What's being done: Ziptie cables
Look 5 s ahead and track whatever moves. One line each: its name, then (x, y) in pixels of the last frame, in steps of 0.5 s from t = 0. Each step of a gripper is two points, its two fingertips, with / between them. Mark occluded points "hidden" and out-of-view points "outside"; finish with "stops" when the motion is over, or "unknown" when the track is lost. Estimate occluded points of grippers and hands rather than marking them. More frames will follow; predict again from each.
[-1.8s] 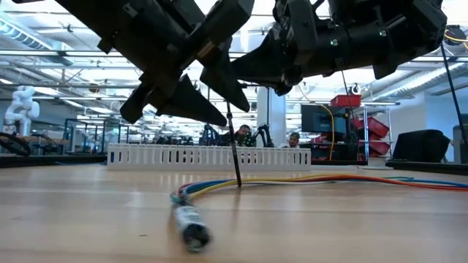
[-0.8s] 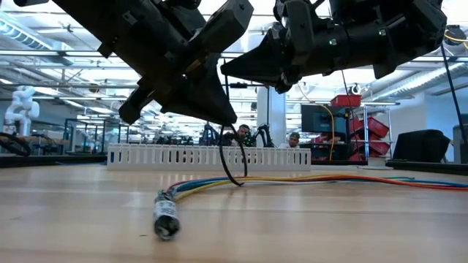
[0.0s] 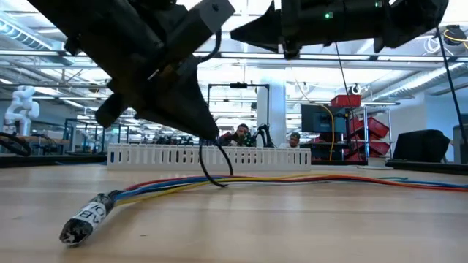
multicolored cable bundle: (244, 180) (244, 179) (238, 177) (238, 176) (238, 175) (240, 175) (239, 168) (232, 162) (221, 164) (213, 177) (219, 172)
black zip tie: (215, 148) (209, 146) (209, 141) (208, 140) (209, 138) (211, 129) (212, 112) (220, 101) (229, 102) (225, 126) (224, 128)
robot's left gripper: (215, 133)/(216, 133) (210, 130)/(212, 129) (212, 125)/(213, 125) (211, 125)/(212, 124) (212, 123)/(213, 123) (212, 124)/(213, 123) (212, 124)/(213, 124) (202, 132)/(203, 132) (194, 154)/(195, 154) (188, 163)/(189, 163) (195, 158)/(196, 158)
robot's right gripper: (231, 35)/(231, 35) (259, 64)/(258, 66) (226, 78)/(229, 95) (227, 93)/(230, 111) (218, 97)/(223, 112) (205, 105)/(206, 108) (205, 90)/(205, 90) (214, 73)/(214, 73) (238, 77)/(238, 77) (256, 123)/(255, 125) (240, 122)/(232, 127)

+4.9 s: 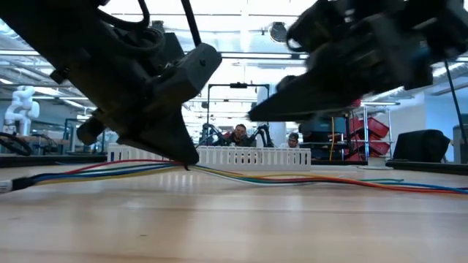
multicolored cable bundle: (218, 173) (223, 165) (223, 162) (223, 161) (225, 161) (226, 161) (228, 161) (230, 161) (234, 161) (237, 161) (233, 163)
black zip tie: (223, 129) (226, 126) (223, 126) (222, 125) (227, 123) (232, 121) (229, 115) (223, 107) (216, 95) (208, 92) (199, 100)
robot's left gripper: (194, 159)/(195, 159) (203, 153)/(204, 153) (197, 153)/(198, 153) (182, 160)/(183, 160) (183, 161)/(184, 161) (207, 151)/(208, 151) (201, 153)/(202, 153) (186, 159)/(187, 159) (170, 166)/(171, 166) (163, 171)/(164, 171) (158, 171)/(159, 171)
robot's right gripper: (256, 110)/(246, 117) (204, 174)/(204, 171) (207, 184)/(207, 184) (216, 193)/(216, 193) (216, 190)/(214, 189) (201, 169)/(202, 167) (202, 170)/(202, 170) (203, 168)/(203, 168) (207, 170)/(207, 170) (217, 174)/(217, 174) (221, 180)/(221, 180)

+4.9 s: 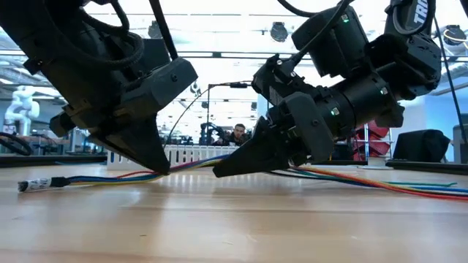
multicolored cable bundle: (234, 161) (231, 169) (228, 177) stops
black zip tie: (200, 95) (195, 119) (191, 142) (189, 152) stops
robot's left gripper: (152, 174)/(153, 174) (190, 138)/(196, 138) (170, 149)/(182, 149) (181, 125)/(192, 127) (117, 133)/(127, 134) (59, 123)/(69, 123) (74, 132)/(84, 130) outside outside outside outside
robot's right gripper: (220, 178)/(220, 178) (229, 178)/(223, 183) (241, 152)/(243, 149) (252, 153)/(256, 148) (214, 104)/(214, 110) (213, 103)/(213, 107) (217, 115)/(216, 118) (220, 120)/(217, 122) (220, 120)/(217, 122) (222, 123)/(219, 126) (223, 125)/(220, 127)

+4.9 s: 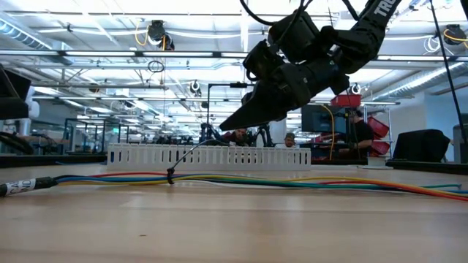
black zip tie: hidden hidden hidden hidden hidden (52, 172) (42, 175) stops
robot's left gripper: outside outside outside outside (41, 141)/(52, 138) (57, 145)/(68, 145) (62, 165)/(79, 164) (52, 169)/(74, 167) (39, 171)/(62, 170) (39, 159)/(62, 160) (36, 167)/(59, 168)
robot's right gripper: (223, 125)/(220, 127) (223, 124)/(220, 126) (224, 126)/(221, 128) (225, 127)/(222, 129) (225, 127)/(221, 129) (227, 130)/(223, 132) (229, 133)/(225, 135) stops

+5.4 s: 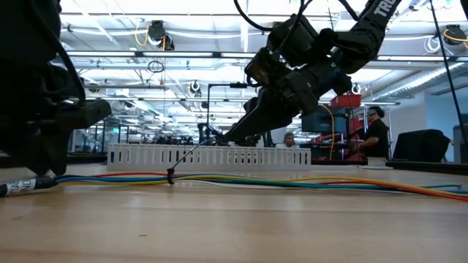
black zip tie: (38, 176) (83, 119) (129, 63) (206, 36) (289, 87) (319, 124) (317, 126) (312, 128) (303, 130) (292, 132) (286, 123)
robot's left gripper: (46, 182)/(61, 183) (99, 151)/(99, 151) (162, 11)/(163, 11) (218, 9)/(218, 9) (269, 49)/(269, 49) (269, 50)/(269, 50) (267, 51)/(267, 51) (265, 54)/(265, 54) (265, 55)/(265, 55) (269, 49)/(269, 49) outside
robot's right gripper: (230, 135)/(226, 137) (228, 128)/(226, 130) outside outside/(318, 4) (285, 60)/(285, 66) (271, 55)/(275, 60) (267, 60)/(271, 64) (260, 68)/(265, 71) (258, 79)/(262, 81) (261, 79)/(261, 79) (267, 88)/(267, 88)

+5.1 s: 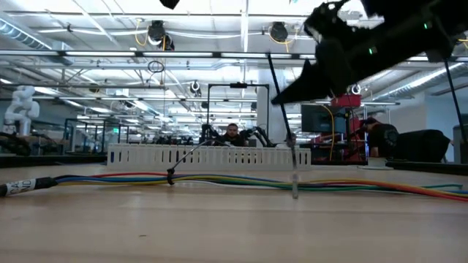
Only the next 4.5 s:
black zip tie: (287, 124) (296, 107) (300, 106) (304, 106) (308, 105) (308, 105) (307, 105) (325, 104) (347, 103) (370, 107)
robot's left gripper: outside (253, 42)/(258, 39) (282, 45)/(289, 40) (298, 24)/(305, 18) (300, 36)/(307, 31) (297, 39)/(302, 35) (303, 37)/(304, 37) (321, 26)/(321, 26) outside outside
robot's right gripper: (272, 99)/(272, 99) (280, 71)/(280, 71) (295, 68)/(295, 68) (297, 68)/(297, 68) (296, 67)/(296, 67) (296, 67)/(296, 67) (296, 67)/(296, 67) (306, 46)/(307, 45) outside outside

